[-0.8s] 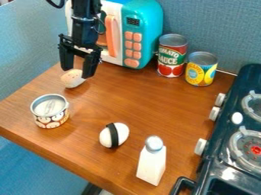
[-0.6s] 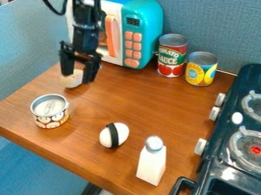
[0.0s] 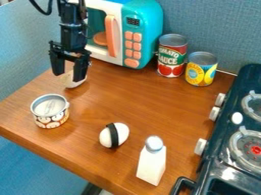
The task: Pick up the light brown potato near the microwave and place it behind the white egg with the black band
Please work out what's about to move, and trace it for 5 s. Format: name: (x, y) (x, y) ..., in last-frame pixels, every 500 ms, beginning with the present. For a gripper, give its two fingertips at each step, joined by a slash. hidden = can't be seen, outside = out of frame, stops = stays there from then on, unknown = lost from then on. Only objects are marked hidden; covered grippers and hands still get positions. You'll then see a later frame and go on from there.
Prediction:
light brown potato: (73, 79) (73, 79) (69, 76) (90, 80) (111, 84) (127, 90) (141, 97) (144, 103) (145, 107) (145, 110) (137, 105)
black robot gripper: (58, 74)/(78, 81) (61, 72)/(80, 79) (60, 77)/(77, 85) (83, 80)/(99, 88) (107, 83)/(121, 92) (124, 88)/(137, 97) (138, 95)/(151, 105) (141, 101)/(154, 111) (140, 104)/(155, 114) (137, 105)/(153, 116) (111, 79)/(130, 91)

